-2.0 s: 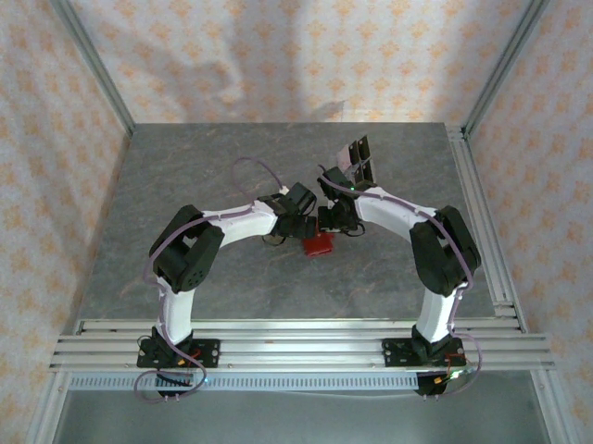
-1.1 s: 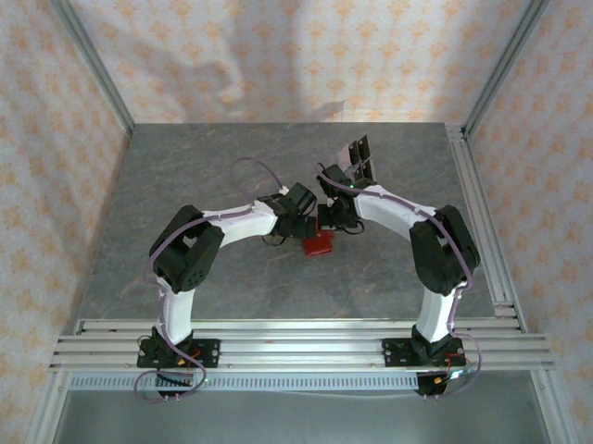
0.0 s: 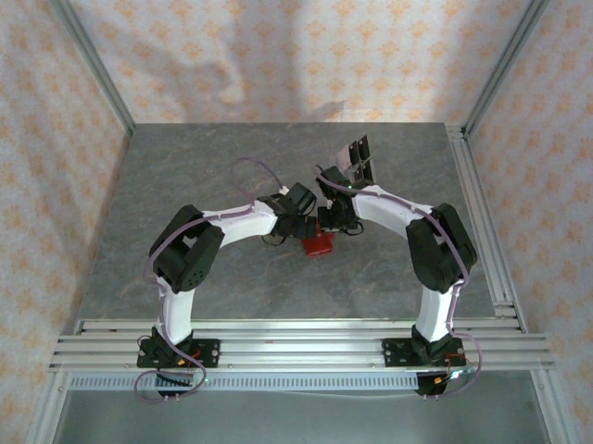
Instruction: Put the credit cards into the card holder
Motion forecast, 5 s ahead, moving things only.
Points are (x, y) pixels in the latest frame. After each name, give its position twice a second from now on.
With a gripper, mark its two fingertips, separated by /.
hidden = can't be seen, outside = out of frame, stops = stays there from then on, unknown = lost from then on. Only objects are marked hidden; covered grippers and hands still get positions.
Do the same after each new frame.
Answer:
robot's right gripper: (327, 229)/(332, 228) (329, 228)/(330, 228) (324, 228)/(324, 228) (321, 229)/(321, 229) (319, 231)/(319, 231) (318, 230)/(318, 230) (317, 231)/(317, 231) (318, 233)/(318, 233) (318, 235)/(318, 235) (317, 237)/(317, 237) (316, 241)/(316, 241)

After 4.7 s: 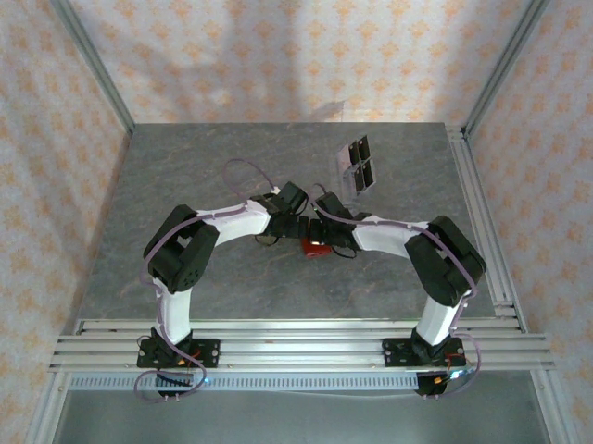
robot's left gripper: (270, 228)/(299, 229) (271, 227)/(300, 229) (271, 226)/(301, 227) (267, 222)/(297, 223) (259, 238)/(289, 238) stops

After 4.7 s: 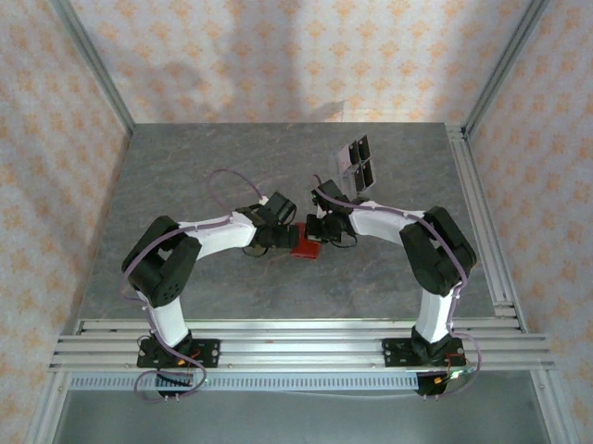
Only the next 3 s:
robot's left gripper: (262, 237)/(291, 238) (262, 237)/(291, 238) (262, 237)/(291, 237) (247, 215)/(281, 212) (172, 203)/(211, 198) (158, 221)/(193, 213) (176, 214)/(208, 210)
robot's right gripper: (309, 238)/(309, 238) (311, 240)/(311, 240) (303, 232)/(311, 234) (300, 198)/(325, 207) (401, 176)/(434, 192) (420, 213)/(452, 228) (409, 202)/(440, 212)

